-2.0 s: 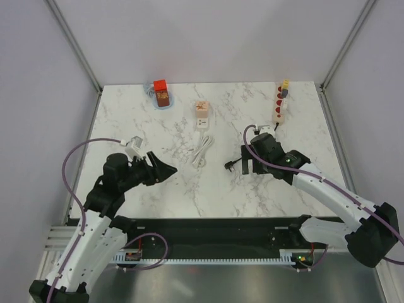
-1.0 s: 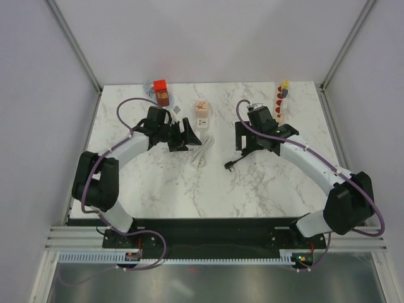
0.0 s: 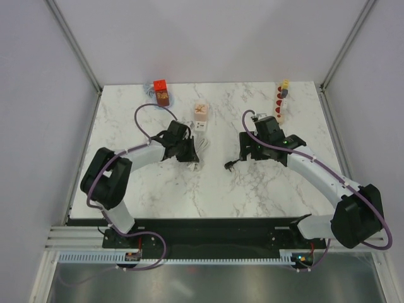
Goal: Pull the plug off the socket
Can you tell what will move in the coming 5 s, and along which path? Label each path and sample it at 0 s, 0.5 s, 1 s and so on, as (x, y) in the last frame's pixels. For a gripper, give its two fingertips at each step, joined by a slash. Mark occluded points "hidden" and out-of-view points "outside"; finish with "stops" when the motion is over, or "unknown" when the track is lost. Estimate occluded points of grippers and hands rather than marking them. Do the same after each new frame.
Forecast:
peach cube plug: (201, 112) (191, 136) (191, 136) (191, 137) (191, 137) (191, 138) (191, 140) (193, 144) (193, 145) stops
white power strip: (201, 121) (191, 145) (191, 145) (191, 145) (191, 145) (191, 146) (191, 148) (194, 150) (194, 151) (195, 153) (196, 155)
robot's left gripper: (197, 161)/(197, 161) (181, 189)/(188, 188) (181, 149)/(199, 149) (185, 131)/(203, 133) (184, 132)/(202, 135) (185, 137)/(198, 139) (184, 138)/(197, 140) (187, 142)/(199, 144) (187, 142)/(198, 144) (186, 144)/(198, 145) (185, 147)/(196, 146)
robot's right gripper: (240, 156)/(260, 154) (228, 160)/(246, 158) (219, 162)/(236, 161) (215, 165)/(232, 164) (215, 168)/(232, 166) (211, 164)/(226, 164) (202, 151)/(212, 152) (202, 137)/(213, 142) (201, 138)/(208, 142) (202, 141)/(204, 143) (201, 141)/(205, 143)

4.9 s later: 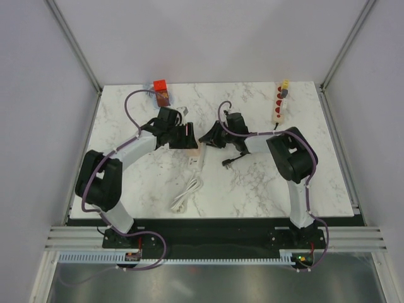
peach cube plug: (192, 147) (190, 149) (190, 150) (190, 150) (191, 149) (193, 148) (193, 148) (190, 151) (189, 152) (180, 139) (175, 140)
white power strip: (196, 155) (196, 156) (196, 157) (196, 157) (198, 156) (199, 155) (199, 155) (197, 157) (196, 158) (200, 156) (203, 150)
robot's left gripper: (186, 147)/(197, 147) (183, 148)/(194, 147) (182, 149)/(193, 147) (185, 134)/(191, 133) (184, 143)/(200, 141) (184, 141)/(201, 140) (189, 150)/(200, 149) (184, 154)/(195, 151) (184, 153)/(195, 151) (176, 137)/(187, 134) (166, 145)/(178, 142)
robot's right gripper: (201, 142)/(205, 143) (200, 141)/(204, 143) (199, 142)/(203, 143) (200, 141)/(204, 143) (200, 141)/(204, 143) (202, 140)/(206, 141) (202, 140)/(206, 141) (198, 142)/(202, 144) (198, 143)/(202, 144) (203, 140)/(207, 142) (207, 135)/(210, 136)

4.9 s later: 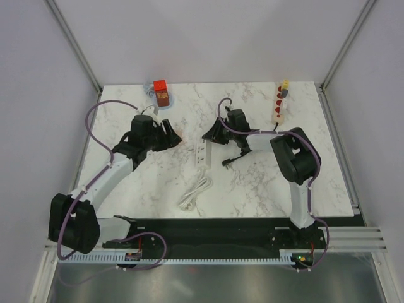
peach cube plug: (175, 138) (168, 157) (166, 168) (170, 173) (172, 174) (172, 164) (172, 158) stops
white power strip: (203, 153) (209, 119) (210, 109) stops
robot's left gripper: (168, 142)/(180, 139) (159, 160)/(172, 156) (158, 170)/(171, 165) (165, 173)/(177, 168) (164, 176)/(181, 169) (159, 151)/(177, 143) (158, 119)/(177, 113) (156, 89)/(174, 86) (158, 96)/(175, 94) (155, 95)/(172, 93) (157, 101)/(168, 100)
robot's right gripper: (205, 137)/(209, 139) (211, 104)/(215, 106) (207, 94)/(212, 97) (210, 97)/(223, 102) (218, 115)/(234, 118) (207, 124)/(223, 126) (198, 124)/(213, 126) (200, 131)/(216, 132) (200, 123)/(215, 124) stops

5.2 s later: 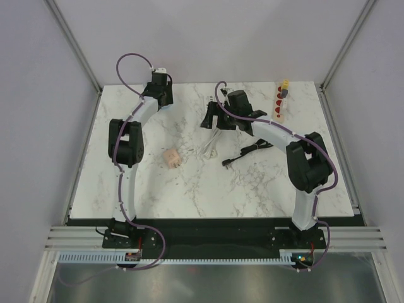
round blue socket: (163, 100) (161, 117) (162, 128) stops
robot's left gripper: (156, 101)/(168, 100) (153, 118)/(165, 117) (153, 129)/(165, 128) (154, 132)/(166, 131) (155, 133)/(172, 130) (155, 128)/(167, 126) (156, 128)/(168, 127) stops
robot's right gripper: (202, 125)/(218, 126) (197, 131)/(212, 132) (178, 130)/(189, 133) (168, 129)/(176, 132) (169, 127)/(176, 129) (168, 126)/(176, 129) (169, 125)/(177, 129) (171, 126)/(175, 129) (173, 127)/(175, 128) (173, 125)/(176, 127) (172, 123)/(176, 125)

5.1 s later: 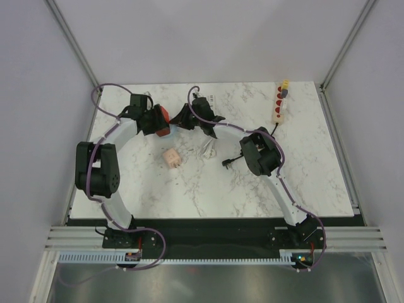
brown cube plug: (162, 129) (158, 128) (152, 124) (153, 149) (154, 161) (154, 162) (153, 153) stops
robot's left gripper: (158, 131)/(169, 126) (153, 132)/(162, 126) (148, 127)/(158, 120) (147, 154)/(157, 146) (148, 167)/(158, 159) (145, 166)/(160, 154) (140, 139)/(156, 129) (145, 120)/(160, 113) (152, 120)/(167, 115) (154, 121)/(167, 116) (155, 121)/(166, 116)

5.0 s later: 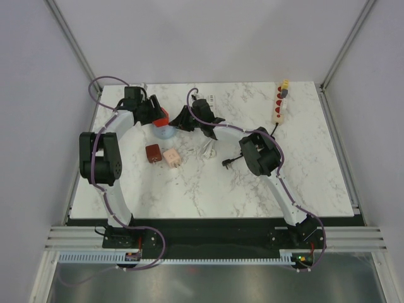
red cube plug: (160, 117) (161, 118) (162, 118) (162, 117) (142, 144) (138, 152) (137, 154) (137, 152) (129, 143) hidden (124, 144)
round blue socket: (165, 129) (165, 130) (165, 130) (165, 129) (166, 125) (165, 125) (165, 123) (168, 118) (178, 112) stops
robot's left gripper: (155, 121)/(166, 116) (157, 120)/(166, 115) (158, 119)/(170, 115) (156, 120)/(167, 115) (132, 146)/(142, 137) (133, 157)/(141, 147) (131, 158)/(137, 148) (129, 159)/(139, 143) (140, 152)/(151, 138) (152, 150)/(166, 140) (179, 159)/(193, 154)
robot's right gripper: (172, 126)/(175, 127) (173, 124)/(177, 125) (174, 126)/(178, 127) (175, 125)/(178, 127) (174, 122)/(178, 123) (174, 121)/(177, 123) (173, 120)/(177, 122) (175, 115)/(179, 117) (187, 107)/(190, 109) (197, 109)/(198, 110) (230, 95)/(246, 100)

